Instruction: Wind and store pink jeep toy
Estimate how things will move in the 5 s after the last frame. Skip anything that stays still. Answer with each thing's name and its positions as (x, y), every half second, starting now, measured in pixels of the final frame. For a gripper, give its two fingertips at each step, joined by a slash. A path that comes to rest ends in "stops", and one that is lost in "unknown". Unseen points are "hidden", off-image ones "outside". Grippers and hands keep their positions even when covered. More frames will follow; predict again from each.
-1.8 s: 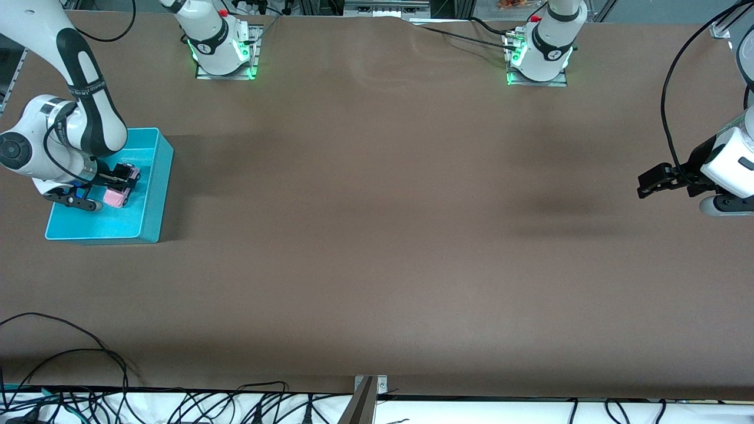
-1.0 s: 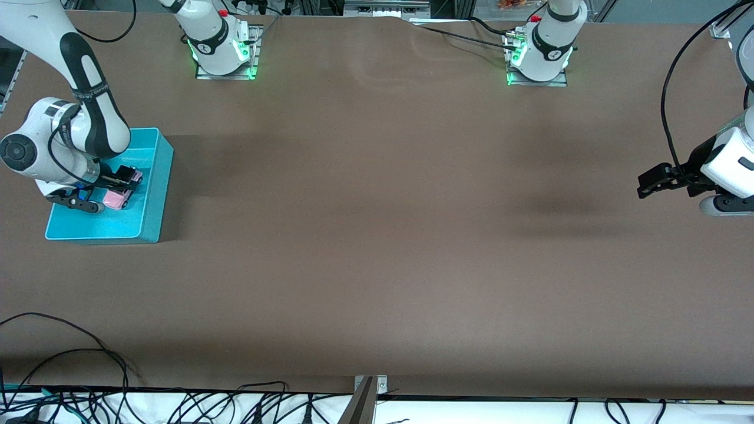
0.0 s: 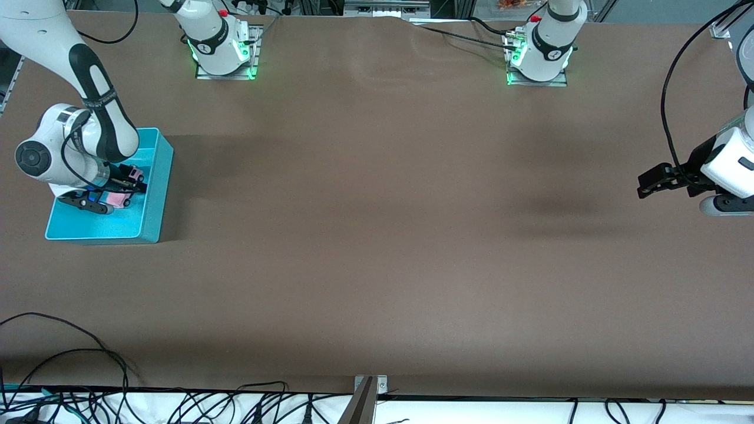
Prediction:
robot's right gripper: (119, 179)/(144, 188) (121, 179)/(149, 188) (113, 174)/(141, 184) (98, 179)/(129, 189) (103, 185)/(139, 190) (70, 159)/(112, 165) (65, 147)/(112, 149) (49, 140)/(97, 144) (29, 134)/(77, 140) (12, 133)/(62, 138) (6, 155)/(57, 157)

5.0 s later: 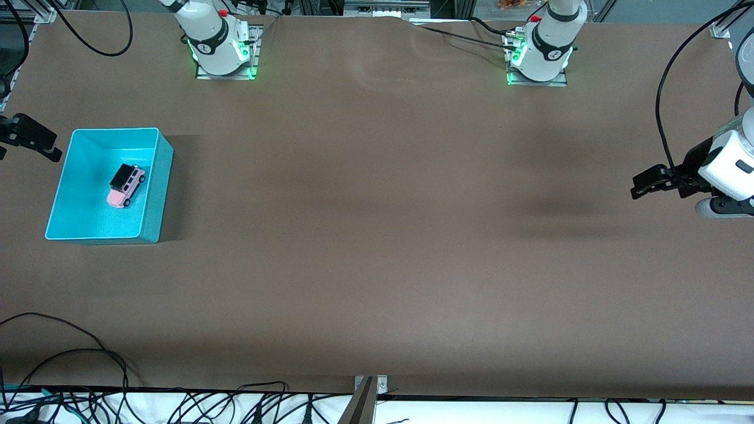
robot's left gripper: (635, 194)/(679, 193) (635, 194)/(679, 193) (636, 195)/(680, 195) (636, 197)/(681, 196) (638, 198)/(682, 198) (637, 199)/(683, 199) (635, 199)/(681, 199) (630, 199)/(676, 200) (621, 199)/(668, 201) stops
robot's right gripper: (6, 155)/(57, 157) (27, 158)/(78, 157) (24, 158)/(76, 158) (44, 164)/(91, 162) (53, 162)/(97, 158) (49, 156)/(95, 153) stops

